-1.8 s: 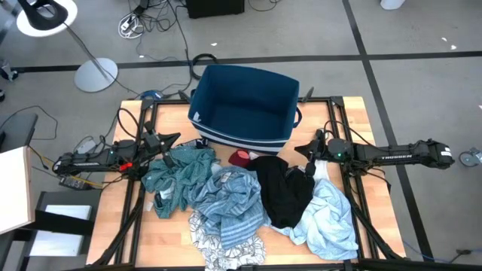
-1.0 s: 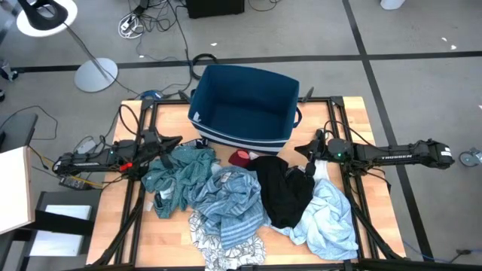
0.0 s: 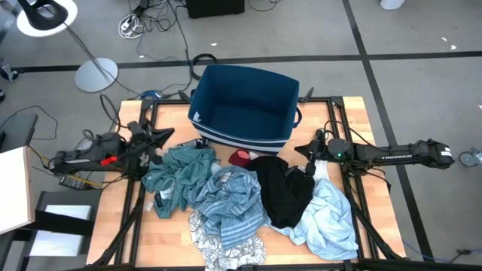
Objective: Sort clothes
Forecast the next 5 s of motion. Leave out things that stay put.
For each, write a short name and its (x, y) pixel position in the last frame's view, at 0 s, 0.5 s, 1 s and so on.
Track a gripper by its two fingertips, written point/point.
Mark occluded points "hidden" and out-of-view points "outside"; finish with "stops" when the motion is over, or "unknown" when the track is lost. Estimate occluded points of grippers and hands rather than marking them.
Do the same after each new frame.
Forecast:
teal shirt: (178, 178) (178, 178) (178, 178) (178, 178) (178, 178) (178, 178) (184, 166) (193, 147) (202, 127) (210, 124) (210, 131)
robot's left gripper: (175, 129)/(175, 130) (175, 132)/(175, 133) (175, 133)/(176, 135) (174, 142)/(177, 147) (182, 165)/(184, 169) (185, 171)/(187, 173) (193, 161)/(193, 161) (198, 127)/(198, 127) (201, 54)/(201, 54) (232, 40)/(232, 40) (227, 75)/(228, 76)

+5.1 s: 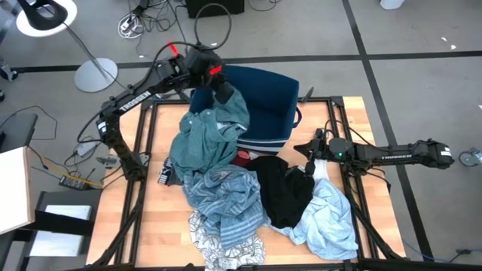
teal shirt: (209, 133) (206, 142) (206, 142) (206, 142) (206, 142) (211, 133) (217, 122) (218, 129) (218, 132) (218, 132) (220, 125)
robot's left gripper: (224, 78)/(226, 80) (208, 97)/(211, 101) (192, 132)/(196, 136) (194, 148)/(197, 151) (208, 153)/(209, 155) (222, 117)/(222, 117) (225, 58)/(225, 58) (219, 83)/(223, 87) (210, 128)/(214, 132) (201, 145)/(205, 148) (214, 151)/(214, 151)

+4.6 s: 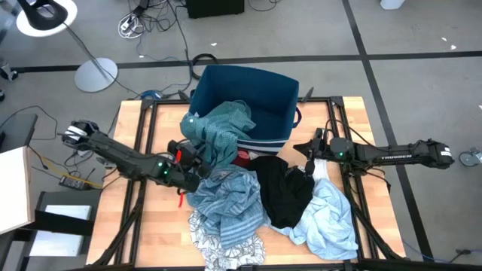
teal shirt: (218, 132) (221, 124) (223, 116) (226, 114) (230, 122) (231, 127) stops
robot's left gripper: (202, 145)/(206, 148) (220, 148)/(220, 148) (227, 87)/(227, 87) (233, 57)/(233, 58) (224, 86)/(226, 88) (219, 101)/(220, 104) (200, 123)/(202, 125) (210, 145)/(211, 147) (216, 156)/(217, 158) (211, 151)/(212, 153) (215, 154)/(217, 161)

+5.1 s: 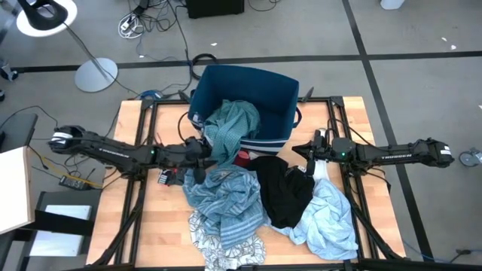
teal shirt: (231, 128) (232, 127) (233, 120) (234, 114) (233, 116) stops
robot's left gripper: (216, 155)/(219, 161) (232, 146)/(232, 147) (233, 84)/(233, 84) (226, 89)/(228, 93) (219, 98)/(222, 101) (212, 103)/(214, 106) (204, 103)/(207, 106) (195, 127)/(196, 132) (197, 141)/(199, 145) stops
robot's right gripper: (292, 149)/(292, 148) (292, 149)/(292, 148) (292, 149)/(292, 148) (292, 149)/(292, 148) (291, 147)/(291, 146) (295, 144)/(295, 143) (307, 141)/(307, 141) (314, 161)/(314, 161) (297, 183)/(298, 180) (287, 199)/(288, 192) (290, 188)/(290, 188)

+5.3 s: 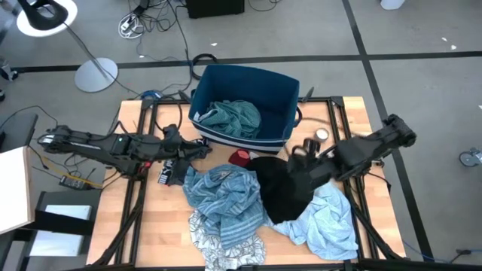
black garment: (277, 184) (270, 150) (269, 90) (265, 110) (263, 124) stops
robot's left gripper: (201, 145)/(203, 149) (206, 145)/(207, 149) (206, 146)/(207, 150) (207, 147)/(208, 151) (207, 147)/(209, 151) (207, 147)/(208, 151) (208, 147)/(209, 151) (212, 149)/(213, 153) stops
robot's right gripper: (292, 169)/(292, 169) (275, 111)/(275, 111) (283, 32)/(283, 32) (265, 84)/(266, 82) (287, 114)/(290, 107) (305, 157)/(307, 151) (300, 182)/(302, 176) (292, 179)/(293, 177) (292, 176)/(292, 175) (292, 183)/(292, 178) (289, 186)/(289, 186)

